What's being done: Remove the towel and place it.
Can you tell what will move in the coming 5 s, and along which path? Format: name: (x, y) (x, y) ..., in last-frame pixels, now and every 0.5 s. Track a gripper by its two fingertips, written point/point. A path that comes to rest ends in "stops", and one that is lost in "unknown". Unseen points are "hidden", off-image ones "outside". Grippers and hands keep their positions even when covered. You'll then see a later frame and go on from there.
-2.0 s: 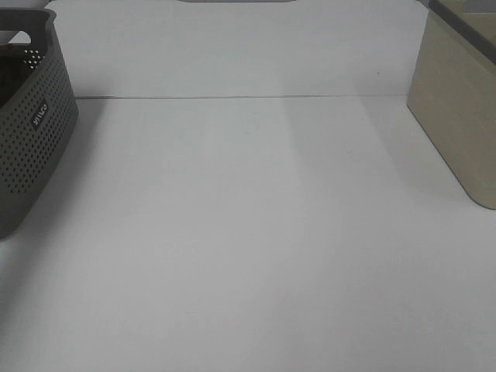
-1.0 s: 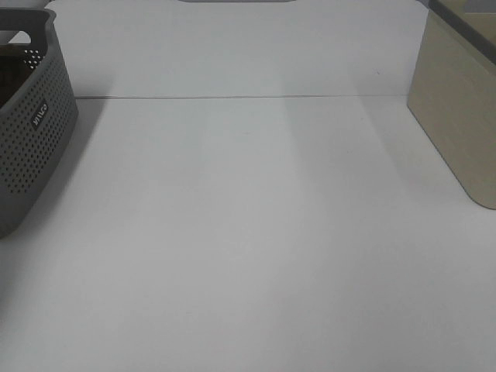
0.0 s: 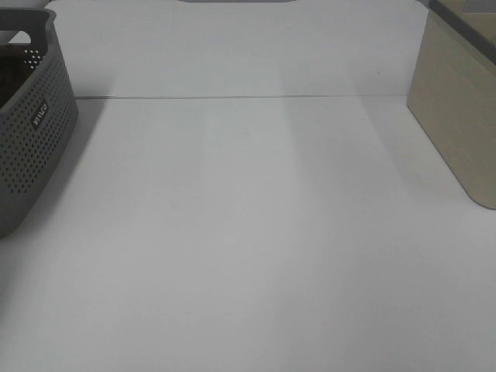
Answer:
brown towel: (11, 71) (11, 71) (14, 57) (29, 56) (125, 72) (179, 78) (180, 77) (178, 77) (177, 74) (190, 71) (250, 86)
right gripper: outside outside outside outside outside (338, 119)/(364, 70) (269, 94)/(289, 39) (251, 120)/(278, 64) (264, 103)/(270, 94) (279, 95)/(282, 88) outside

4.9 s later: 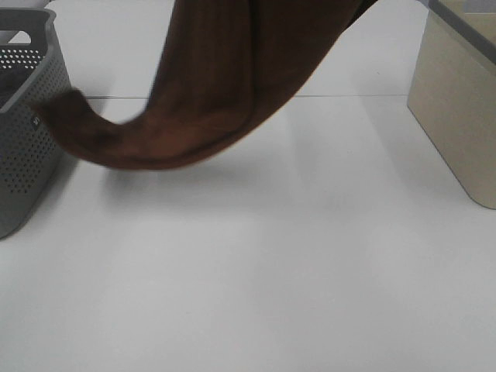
brown towel: (221, 77) (330, 110) (290, 81) (248, 58) (221, 57) (264, 57) (257, 60) (271, 60) (269, 66) (249, 70) (246, 95)

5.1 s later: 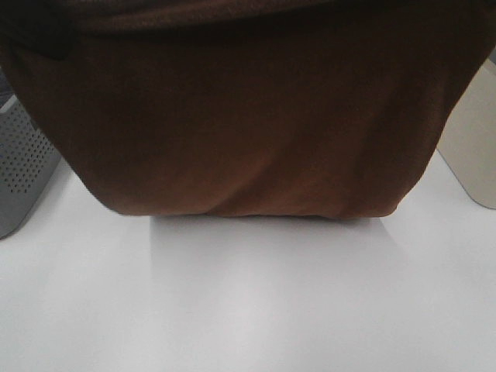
brown towel: (246, 99) (259, 192) (265, 229) (270, 263) (270, 268) stops
left gripper: (67, 53)/(71, 45) (90, 194)/(95, 186) outside outside outside outside outside outside outside (122, 133)/(174, 126) (134, 145)/(183, 139)
right gripper: outside outside outside outside outside outside outside (406, 297)/(471, 289) (380, 220)/(439, 222) (353, 144)/(407, 154) (337, 143)/(387, 157)

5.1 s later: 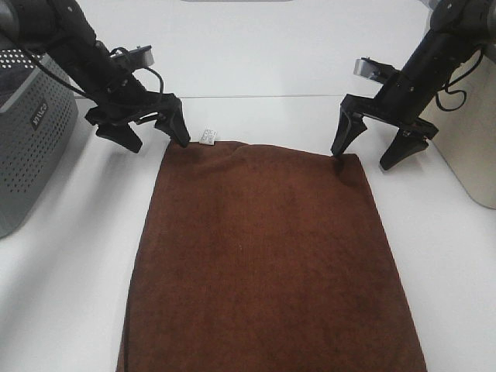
brown towel: (268, 267) (268, 267) (268, 267) (268, 267) (268, 267) (268, 267) (267, 265) (287, 241) (287, 232) (288, 228) (288, 235)
left gripper: (139, 150)/(186, 144) (142, 160)/(188, 155) (154, 160)/(197, 154) (166, 160)/(207, 152) (179, 160)/(213, 155) (184, 161)/(202, 157) (190, 157)/(194, 155) (194, 97)/(198, 95) (201, 70)/(204, 67) (205, 68)/(209, 66) (206, 84)/(209, 82)
right gripper: (335, 153)/(384, 167) (336, 144)/(380, 165) (324, 147)/(365, 164) (310, 150)/(349, 164) (306, 156)/(335, 164) (312, 161)/(328, 165) (317, 162)/(322, 162) (329, 95)/(333, 95) (332, 71)/(335, 72) (336, 68)/(339, 70) (332, 88)/(337, 90)

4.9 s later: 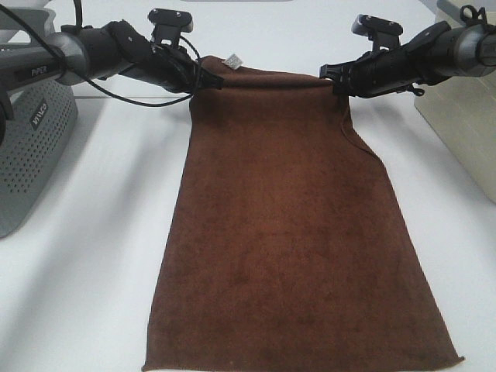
left gripper: (206, 84)/(209, 82) (205, 84)/(208, 82) (205, 87)/(208, 84) (205, 88)/(208, 85) (205, 88)/(208, 85) (204, 89)/(207, 86) (204, 91)/(207, 88) (203, 98)/(207, 94) (202, 104)/(206, 99) stops
right gripper: (334, 88)/(337, 90) (322, 85)/(335, 91) (322, 87)/(334, 94) (321, 87)/(332, 94) (323, 94)/(330, 101) (317, 92)/(321, 97) (313, 91)/(316, 94) (313, 91)/(321, 97) (314, 91)/(326, 99) (316, 92)/(331, 101) (320, 95)/(335, 103)

